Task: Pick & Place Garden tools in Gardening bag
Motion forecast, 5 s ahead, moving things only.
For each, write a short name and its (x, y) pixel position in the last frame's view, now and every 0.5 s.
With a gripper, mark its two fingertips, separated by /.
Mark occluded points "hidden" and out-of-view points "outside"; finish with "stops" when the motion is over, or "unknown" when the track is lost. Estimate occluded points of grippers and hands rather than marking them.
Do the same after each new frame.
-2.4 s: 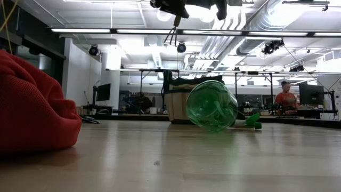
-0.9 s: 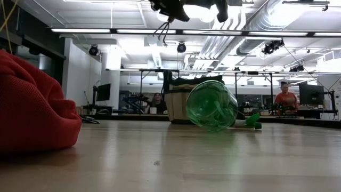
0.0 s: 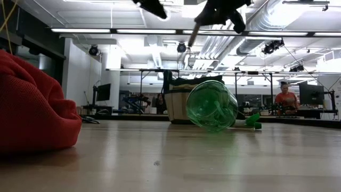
hand rake with wooden handle: (192, 42) (194, 49) (196, 55) (198, 60) (203, 62) (203, 68) (202, 72) (202, 76) stops
robot's left gripper: (165, 17)/(166, 17) (146, 15)/(148, 12) (143, 16)/(145, 11) stops
robot's right gripper: (195, 21)/(198, 23) (199, 33)/(201, 35) (198, 41)/(199, 43) (198, 37)/(199, 39) (203, 40)/(204, 42) (201, 47)/(202, 49) (200, 50)/(201, 52) (199, 56)/(200, 58) stops

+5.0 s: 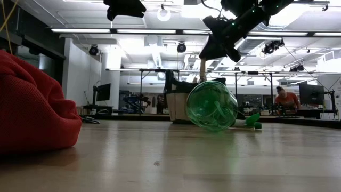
robot's right gripper: (200, 57)/(202, 60) (198, 56)/(200, 58) (198, 56)/(200, 57) (197, 54)/(201, 59) (197, 53)/(200, 59) (196, 51)/(201, 59) (201, 50)/(207, 57) (202, 52)/(208, 59) (199, 48)/(206, 57) (202, 51)/(204, 54) (202, 52)/(203, 52)

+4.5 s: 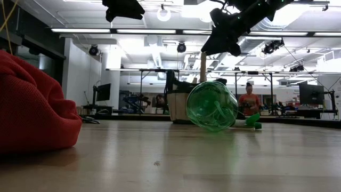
hand rake with wooden handle: (202, 75) (202, 75) (203, 75) (203, 76) (203, 76) (203, 77) (203, 79) (204, 83) (204, 87) stops
robot's left gripper: (142, 18)/(144, 13) (142, 18)/(143, 14) (141, 19)/(143, 14) (141, 20)/(143, 15) (141, 20)/(143, 15) (141, 20)/(143, 15) (141, 20)/(143, 15) (141, 20)/(143, 15) (139, 22)/(142, 18) (119, 47)/(123, 44) (99, 73)/(107, 71)
robot's right gripper: (202, 51)/(204, 54) (202, 52)/(203, 52) (202, 49)/(202, 49) (203, 45)/(203, 45) (206, 53)/(206, 53) (205, 43)/(205, 43) (202, 59)/(202, 59) (198, 61)/(198, 61) (198, 56)/(198, 57) (205, 37)/(205, 37) (215, 36)/(218, 40)

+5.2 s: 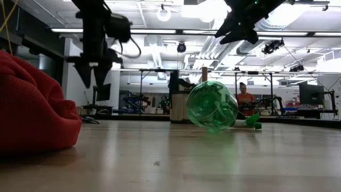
black pruning shears: (87, 119) (87, 119) (87, 119) (87, 119) (88, 119) (94, 116) (120, 95) (156, 58) (160, 38) (164, 17) (166, 6)
robot's left gripper: (89, 85)/(100, 86) (88, 101)/(99, 102) (80, 116)/(95, 116) (85, 119)/(100, 119) (86, 124)/(94, 124) (97, 123)/(100, 123) (129, 95)/(131, 93) (162, 37)/(162, 34) outside outside outside
robot's right gripper: (215, 37)/(219, 43) (218, 41)/(222, 46) (217, 41)/(222, 46) (220, 43)/(224, 49) (219, 43)/(224, 48) (219, 42)/(223, 48) (219, 41)/(222, 47) (212, 28)/(214, 35) (206, 10)/(207, 20) (195, 12)/(198, 25) (180, 19)/(184, 32)

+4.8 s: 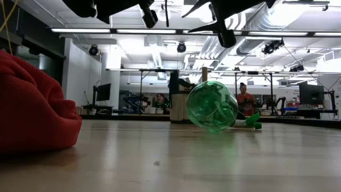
black pruning shears: (166, 5) (165, 6) (165, 6) (165, 7) (165, 7) (165, 7) (167, 16) (178, 41) (198, 30) (207, 26) (215, 30)
robot's right gripper: (183, 18)/(188, 31) (179, 18)/(183, 27) (170, 15)/(173, 20) (163, 19)/(167, 24) (163, 21)/(166, 25) (164, 22)/(165, 23) (166, 24)/(166, 25) (173, 9)/(173, 9) outside outside outside

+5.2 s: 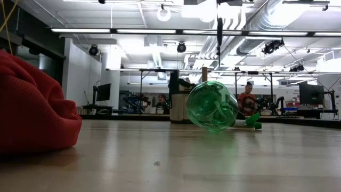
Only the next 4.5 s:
black pruning shears: (220, 33) (224, 47) (220, 60) (217, 65) (216, 68) (216, 72) (215, 76) (215, 82) (216, 87) (217, 90)
robot's right gripper: (216, 1)/(217, 1) (221, 19)/(221, 19) (219, 35)/(219, 35) (215, 38)/(215, 38) (214, 43)/(214, 43) (216, 46)/(216, 46) (215, 50)/(215, 50) (209, 56)/(209, 56) (211, 62)/(211, 62) (209, 70)/(209, 70)

